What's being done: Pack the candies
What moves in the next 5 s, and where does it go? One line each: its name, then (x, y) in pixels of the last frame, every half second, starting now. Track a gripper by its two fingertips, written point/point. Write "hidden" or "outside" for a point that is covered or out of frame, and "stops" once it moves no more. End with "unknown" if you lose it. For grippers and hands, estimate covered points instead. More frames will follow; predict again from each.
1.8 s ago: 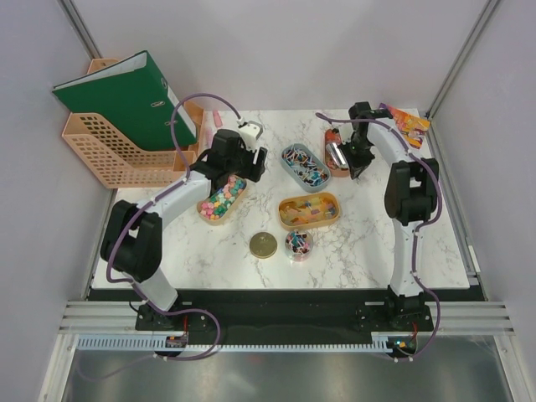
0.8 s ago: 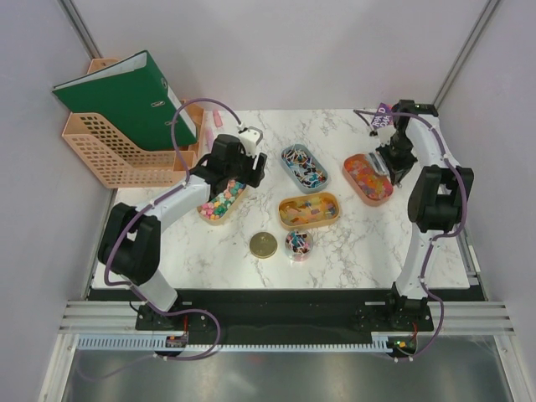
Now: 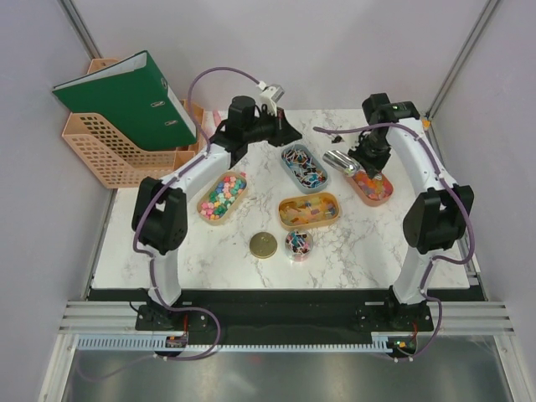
metal scoop: (345, 164) (345, 164) (354, 171) (366, 175) (381, 183) (384, 183) (378, 173) (372, 176) (370, 179) stops
robot's left gripper: (302, 136)/(302, 136) (336, 162)/(336, 162) (338, 166)/(338, 166) (337, 158)/(338, 159) (298, 152)/(301, 153) (297, 162)/(300, 163) (292, 172)/(294, 173) (287, 173)/(289, 174) (282, 175)/(284, 177) (273, 174)/(276, 176) (246, 149)/(268, 163)
robot's right gripper: (372, 175)/(372, 175) (370, 173)/(370, 172) (375, 172)/(375, 172) (387, 178)/(387, 178) (400, 185)/(400, 185) (403, 187)/(403, 187) (393, 177)/(393, 176) (389, 186)/(389, 186) (396, 192)/(397, 191) (385, 197)/(386, 197) (395, 183)/(395, 183)

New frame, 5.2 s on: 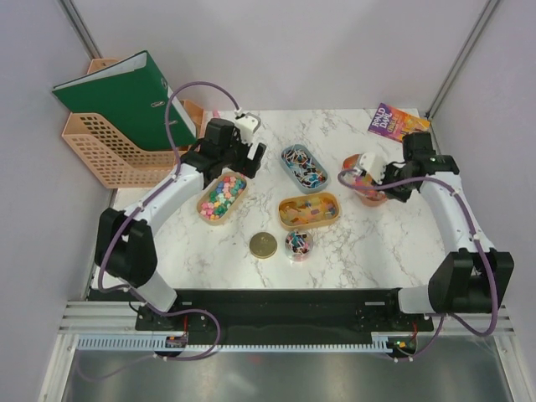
metal scoop: (367, 180) (341, 214) (329, 221) (319, 232) (311, 240) (309, 242) (305, 243) (313, 232) (374, 168) (376, 165) (401, 171)
robot's left gripper: (235, 152)/(259, 165) (209, 159)/(235, 170) (200, 160)/(227, 170) (196, 160)/(223, 168) (193, 162)/(221, 169) (193, 162)/(221, 168) (193, 162)/(221, 168) (195, 165)/(222, 171) (193, 169)/(220, 176) (195, 163)/(221, 171) (198, 157)/(225, 167)
robot's right gripper: (388, 194)/(388, 194) (370, 213)/(370, 212) (360, 207)/(360, 207) (356, 211)/(356, 211) (351, 215)/(351, 214) (354, 213)/(354, 213) (348, 214)/(348, 214) (355, 211)/(355, 211) (400, 178)/(400, 177) (393, 182)/(393, 182) (413, 187)/(414, 187)

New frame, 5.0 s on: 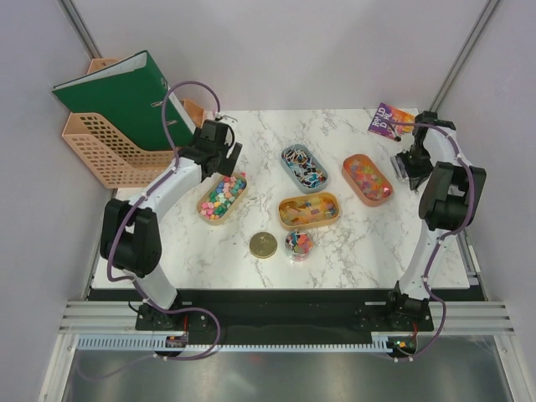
gold jar lid: (263, 245) (263, 245) (263, 245) (263, 245) (264, 245) (267, 240) (270, 231) (290, 227) (298, 239) (300, 242) (302, 243)
robot's left gripper: (199, 157)/(225, 166) (207, 156)/(232, 168) (247, 211)/(256, 236) (257, 224)/(259, 249) (262, 231)/(262, 256) (265, 228)/(265, 251) (267, 213)/(269, 238) (295, 212)/(294, 238) (296, 227)/(294, 251) (300, 229)/(298, 253) (301, 231)/(299, 255)
robot's right gripper: (414, 188)/(414, 188) (399, 182)/(416, 177) (372, 191)/(391, 178) (368, 202)/(385, 187) (368, 205)/(383, 188) (368, 205)/(383, 187) (368, 205)/(383, 187) (368, 204)/(383, 187) (368, 216)/(383, 198) stops

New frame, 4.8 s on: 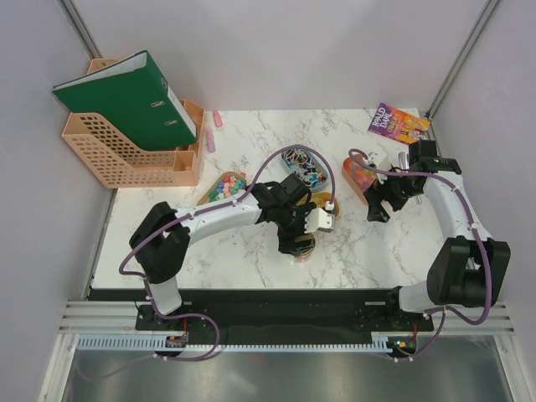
gold jar lid: (301, 243) (304, 245) (303, 244) (302, 244) (302, 245) (302, 246) (302, 246) (310, 247) (325, 250) (342, 247) (353, 243)
clear candy jar: (301, 248) (302, 250) (302, 249) (302, 249) (302, 249) (302, 249) (302, 249) (310, 251) (325, 253) (341, 251) (352, 247)
robot's left gripper: (301, 231)/(299, 255) (304, 231)/(302, 258) (300, 219)/(300, 249) (261, 227)/(261, 227) (251, 242)/(251, 242) (249, 233)/(249, 233) (261, 251)/(276, 264) (284, 249)/(295, 270) (317, 247)/(325, 271) (334, 243)/(341, 269) (344, 241)/(349, 260)
robot's right gripper: (369, 218)/(383, 199) (368, 218)/(383, 199) (368, 217)/(383, 199) (334, 216)/(334, 216) (302, 243)/(302, 243) (300, 243)/(300, 243) (325, 209)/(336, 184) (353, 201)/(370, 180) (367, 218)/(372, 196) (375, 246)/(363, 220) (370, 248)/(355, 223)

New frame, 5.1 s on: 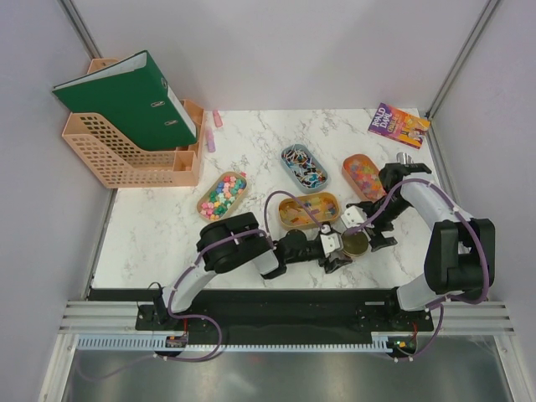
robot's right gripper: (371, 250)/(356, 226) (374, 250)/(361, 225) (374, 251)/(363, 226) (384, 260)/(372, 235) (383, 239)/(377, 213) (368, 246)/(357, 221) (376, 258)/(365, 232) (388, 260)/(381, 233) (374, 243)/(360, 217) (362, 246)/(345, 222) (360, 248)/(344, 225)

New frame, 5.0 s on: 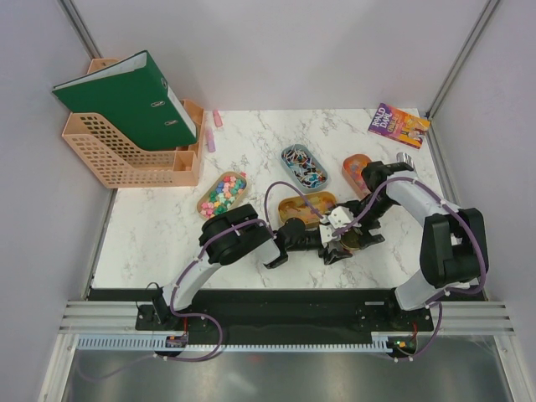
robot's right gripper: (360, 248)/(344, 225) (357, 249)/(347, 226) (351, 251)/(354, 231) (377, 254)/(381, 231) (375, 240)/(364, 212) (361, 246)/(344, 221) (358, 245)/(342, 225) (353, 247)/(346, 224) (345, 242)/(352, 223) stops

